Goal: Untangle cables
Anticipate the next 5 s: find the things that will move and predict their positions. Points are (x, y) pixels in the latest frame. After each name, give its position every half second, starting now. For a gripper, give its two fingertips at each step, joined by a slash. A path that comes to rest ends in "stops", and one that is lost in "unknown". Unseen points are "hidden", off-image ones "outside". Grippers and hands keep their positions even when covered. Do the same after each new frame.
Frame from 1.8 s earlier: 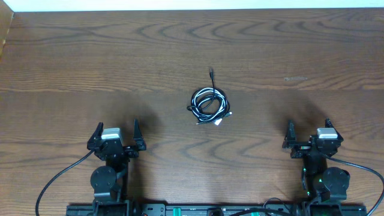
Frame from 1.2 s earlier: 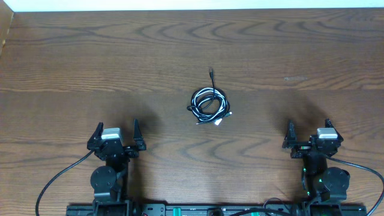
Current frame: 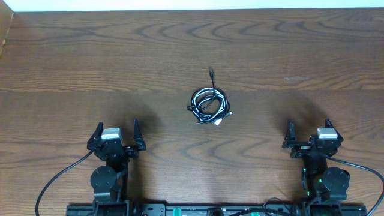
robot's right gripper: (289, 120)/(324, 120) (289, 120)/(324, 120) (289, 120)/(324, 120) (289, 120)/(324, 120) (289, 120)/(324, 120) (289, 120)/(324, 120) (290, 120)/(324, 120) (289, 120)/(324, 120) (281, 123)/(315, 118) (272, 126)/(303, 118) (272, 113)/(303, 103)

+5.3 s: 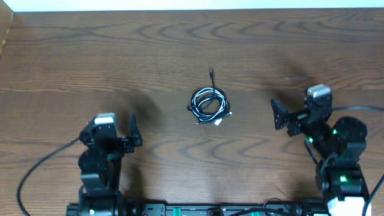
black cable: (209, 104) (209, 104) (209, 104) (209, 104) (209, 104) (209, 104) (209, 104) (209, 104) (213, 106) (212, 96) (205, 74)
white cable: (209, 105) (209, 105) (209, 105) (209, 105) (209, 105) (209, 105) (209, 105) (209, 105) (213, 107) (214, 94) (206, 66)
robot's left gripper: (99, 117)/(133, 115) (102, 92)/(136, 92) (120, 70)/(153, 73) (132, 73)/(163, 74) (138, 74)/(167, 74) (172, 83)/(195, 83) (189, 94)/(204, 94) (192, 96)/(198, 96) (195, 100)/(203, 100) (202, 96)/(203, 96) (203, 65)/(205, 65)
robot's right gripper: (272, 99)/(303, 89) (267, 80)/(296, 71) (265, 68)/(291, 62) (265, 67)/(291, 61) (260, 69)/(285, 63) (263, 69)/(289, 65) (263, 71)/(288, 68) (263, 72)/(288, 70) (261, 73)/(287, 70) (259, 73)/(284, 71) (244, 65)/(266, 63)

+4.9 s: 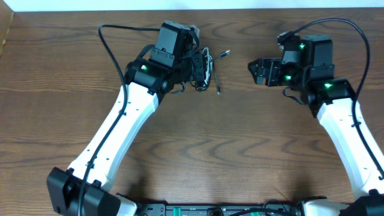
black cable: (205, 74) (204, 75) (197, 75) (196, 76) (195, 77) (195, 79) (200, 90) (218, 102) (228, 101) (234, 97) (235, 96)
white cable: (208, 66) (202, 68) (196, 71) (195, 72) (194, 73) (193, 74) (197, 83) (210, 94) (221, 92) (222, 90) (224, 91)
robot's left gripper: (203, 65)/(204, 65) (194, 59)/(195, 58) (188, 59)/(189, 58) (186, 62)/(186, 61) (186, 62)/(186, 61) (186, 62)/(186, 61) (177, 67)/(177, 65) (172, 74)/(175, 72) (182, 87)/(186, 86) (186, 84)/(191, 84) (189, 85)/(194, 84)
robot's right gripper: (249, 65)/(271, 65) (240, 65)/(261, 65) (220, 73)/(238, 71) (203, 75)/(217, 74) (198, 75)/(208, 75) (203, 79)/(203, 79) (217, 93)/(217, 93) (231, 101)/(231, 101) (227, 92)/(227, 92) (237, 88)/(237, 88) (234, 61)/(234, 61)

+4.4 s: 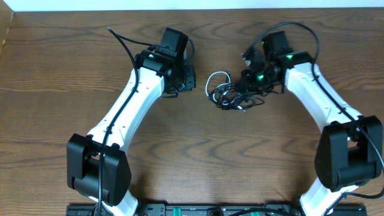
black cable: (233, 97) (234, 96) (235, 96) (236, 95) (238, 97) (240, 99) (240, 99) (240, 99) (238, 101) (227, 97) (214, 88)
white cable: (222, 90) (224, 91) (225, 92) (227, 94) (227, 94) (228, 94) (228, 94) (228, 94) (227, 95) (218, 98) (207, 97)
robot's left gripper: (185, 85)/(190, 84) (188, 85)/(194, 84) (190, 83)/(195, 82) (182, 76)/(187, 75) (183, 77)/(189, 75) (190, 81)/(204, 81) (225, 100)/(238, 106) (227, 107)/(238, 112) (230, 111)/(231, 111) (224, 66)/(225, 66) (202, 21)/(203, 21)
robot's right gripper: (237, 89)/(237, 89) (233, 62)/(233, 62) (256, 58)/(256, 58) (297, 75)/(298, 75) (312, 79)/(325, 82) (304, 76)/(329, 81) (303, 76)/(329, 81) (302, 76)/(328, 80) (291, 71)/(315, 75) (251, 57)/(269, 57) (235, 61)/(254, 59)

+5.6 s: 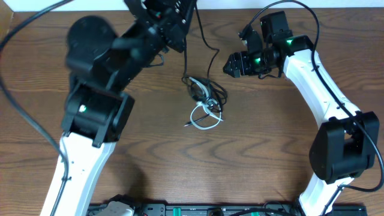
black cable: (204, 81) (182, 86) (187, 84) (191, 81) (191, 89) (191, 98) (199, 99) (199, 98) (197, 95) (193, 64) (192, 51)
white cable: (205, 108) (192, 115) (197, 113) (203, 111) (197, 109) (193, 108) (205, 109) (205, 109) (205, 108) (209, 61) (225, 38)
robot's right gripper: (224, 70)/(242, 68) (215, 77)/(231, 75) (200, 75)/(212, 72) (177, 80)/(193, 79) (191, 83)/(207, 87) (216, 78)/(233, 84) (223, 71)/(240, 71) (218, 96)/(229, 82) (205, 95)/(210, 84) (218, 33)/(218, 33) (235, 41)/(235, 41)

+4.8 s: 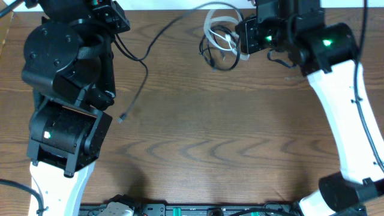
black cable: (191, 49) (194, 54) (200, 73) (208, 90) (208, 93) (207, 94) (208, 94) (207, 94) (207, 88) (207, 83) (206, 85)
white cable: (223, 35) (229, 42) (239, 64) (243, 91) (244, 95) (244, 95) (244, 95) (244, 95) (247, 77) (250, 59) (247, 56)
robot's left gripper: outside outside (123, 9)/(124, 9) (154, 52)/(156, 52) (148, 67)/(149, 67) (151, 87)/(153, 87) (165, 91)/(169, 91) (157, 84)/(183, 83) (158, 48)/(188, 50) (161, 45)/(190, 46) (161, 45)/(190, 46)
robot's right gripper: (237, 31)/(237, 31) (232, 19)/(232, 19) (237, 47)/(237, 47) (225, 82)/(228, 81) (218, 84)/(240, 78) (242, 76)/(263, 67) (244, 95)/(257, 83) (248, 88)/(250, 87) (248, 59)/(248, 59) (255, 26)/(255, 26) (263, 7)/(263, 7)

